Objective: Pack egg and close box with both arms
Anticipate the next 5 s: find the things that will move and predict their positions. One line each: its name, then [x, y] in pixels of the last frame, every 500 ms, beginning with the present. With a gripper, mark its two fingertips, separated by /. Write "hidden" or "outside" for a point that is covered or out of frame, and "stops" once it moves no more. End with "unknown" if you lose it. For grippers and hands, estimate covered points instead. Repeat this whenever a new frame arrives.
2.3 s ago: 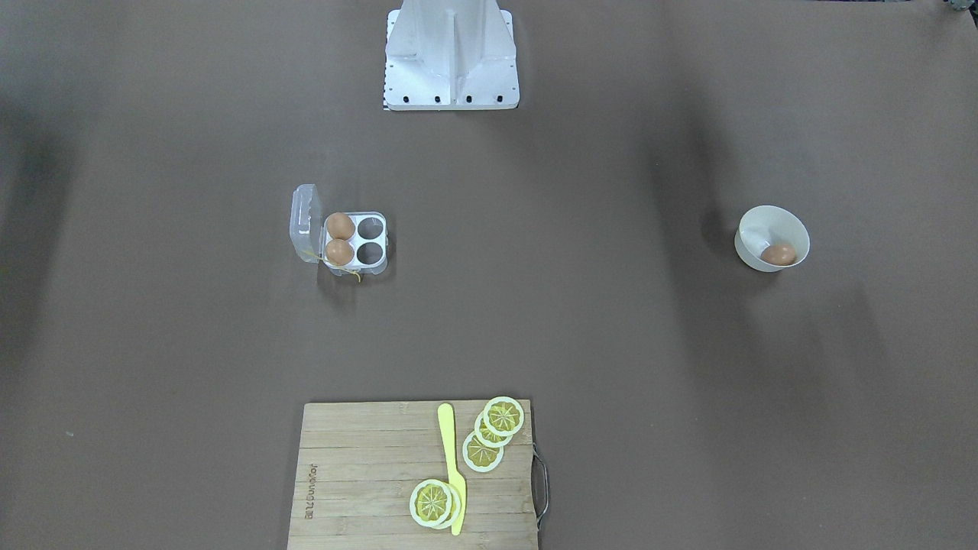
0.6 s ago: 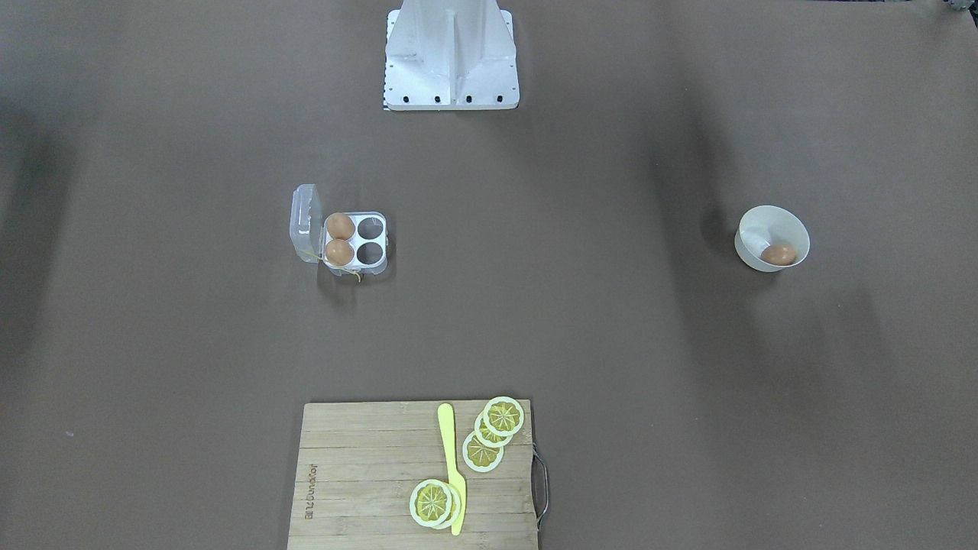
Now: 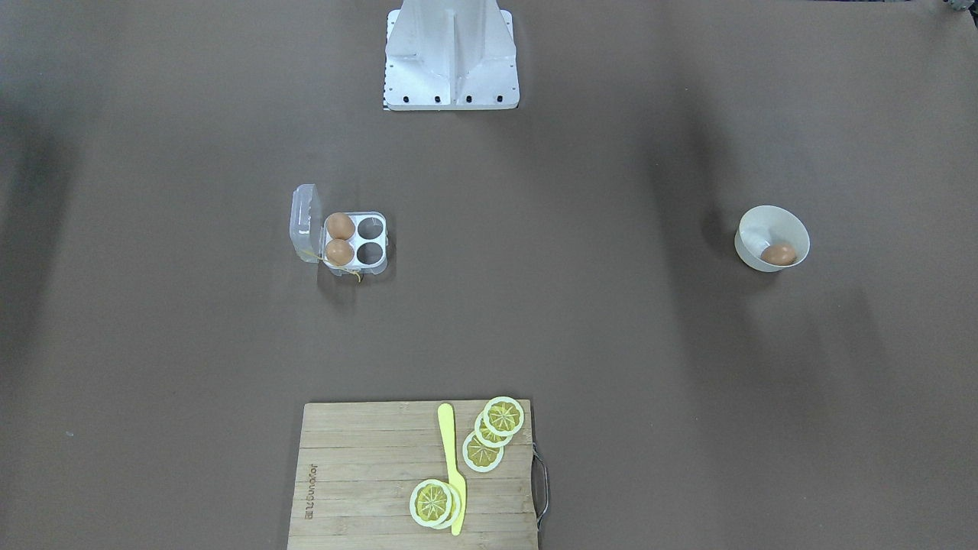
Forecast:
robot's left gripper: outside outside [967, 239]/[915, 236] [871, 256]/[815, 252] [854, 247]/[805, 241] [815, 246]/[768, 240] [809, 246]/[766, 241] [804, 245]/[761, 240] [800, 245]/[757, 239] stops

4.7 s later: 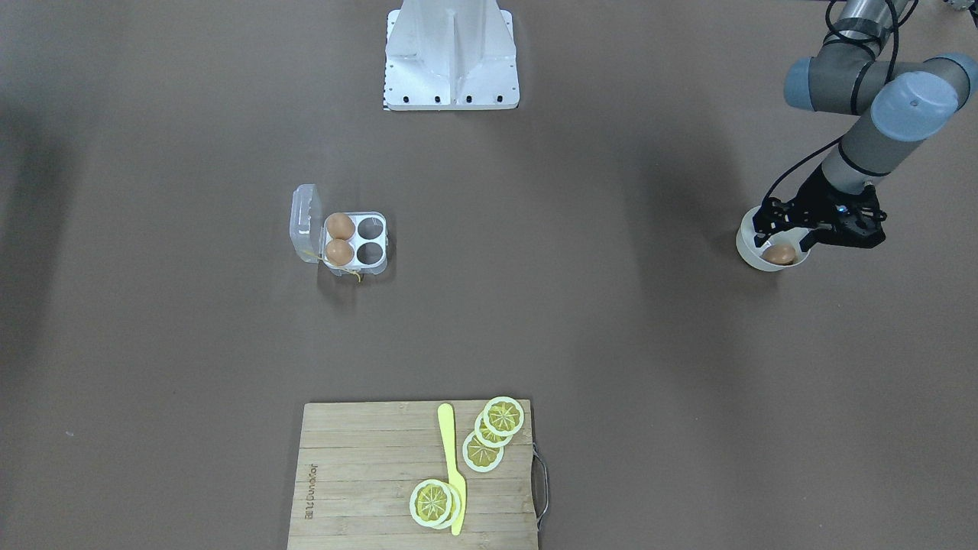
robot's left gripper: [800, 249]/[757, 244] [796, 251]/[754, 246] [795, 254]/[753, 249] [787, 255]/[758, 252] [784, 242]/[771, 240] [789, 244]/[760, 241] [785, 261]/[749, 256] [792, 265]/[744, 258] [792, 267]/[745, 260] [783, 271]/[748, 267] [784, 272]/[746, 267]

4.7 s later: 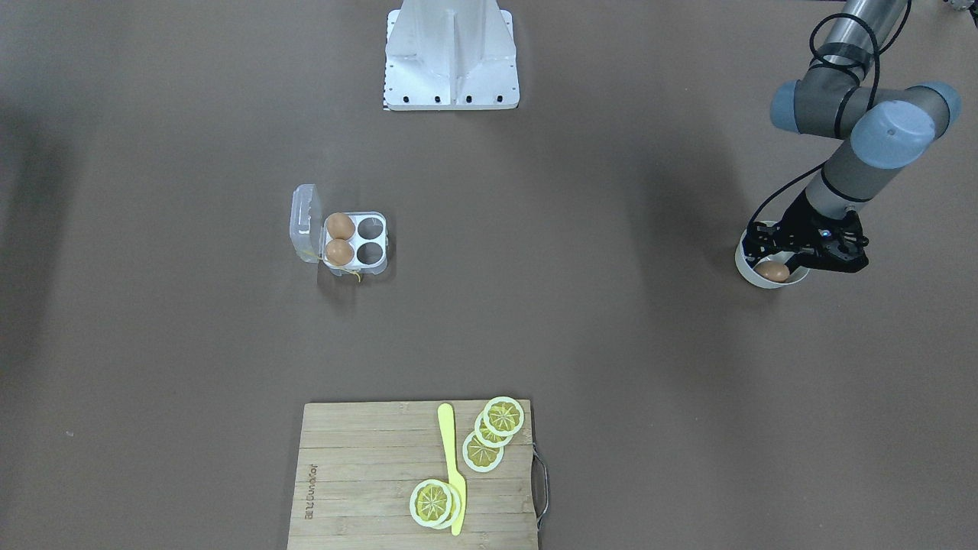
brown egg: [773, 272] [773, 271] [772, 271] [775, 263] [779, 253] [784, 244] [706, 237] [621, 230] [537, 224] [458, 220] [379, 216]
robot's left gripper: [784, 271]/[748, 267] [784, 272]/[746, 268] [784, 274]/[746, 269] [782, 275]/[748, 271] [786, 272]/[752, 268] [794, 249]/[760, 244] [782, 230]/[748, 222] [700, 236]/[667, 228] [544, 228]/[510, 219] [443, 213]/[409, 205] [385, 215]/[350, 206]

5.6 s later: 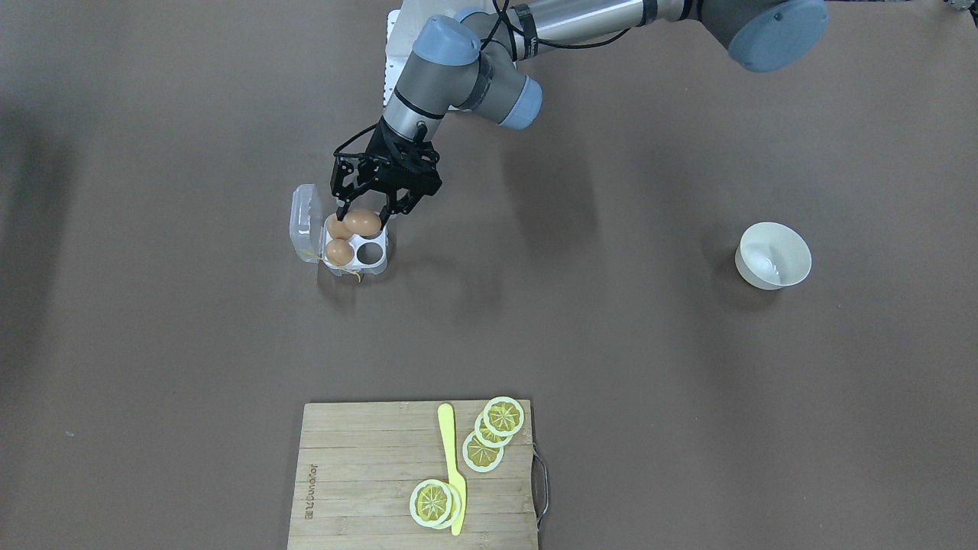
brown egg: [362, 223] [366, 243] stops
robot's left gripper: [377, 226]/[342, 218] [386, 223]/[335, 210] [390, 223]/[339, 208] [453, 244]/[399, 234] [551, 202]/[491, 193] [591, 190]/[531, 182] [594, 198]/[535, 191] [605, 216]/[547, 214] [612, 224]/[556, 223] [615, 226]/[558, 225] [623, 228]/[567, 228]
robot's right gripper: outside outside outside outside outside [94, 235]/[92, 235] [194, 222]/[194, 222] [272, 218]/[272, 218] [280, 218]/[280, 218] [301, 216]/[301, 216] [350, 214]/[350, 214]

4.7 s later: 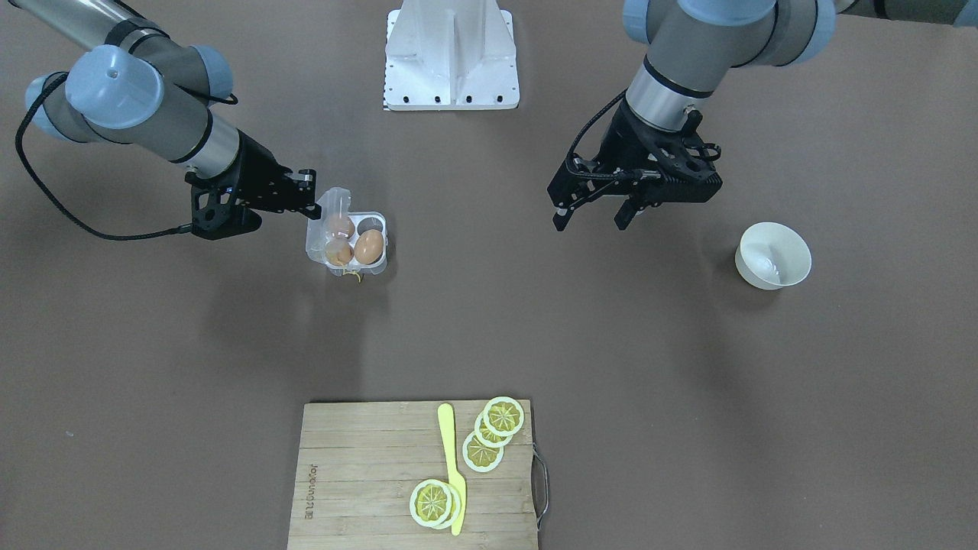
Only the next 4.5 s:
robot's left gripper: [617, 226]/[560, 226] [626, 229]/[571, 228] [639, 227]/[586, 226] [750, 252]/[692, 248] [954, 242]/[886, 234] outside/[969, 213] outside outside stops
robot's right gripper: [320, 213]/[320, 213] [356, 215]/[356, 215] [321, 216]/[318, 216] [179, 258]/[138, 259] outside outside outside outside stops

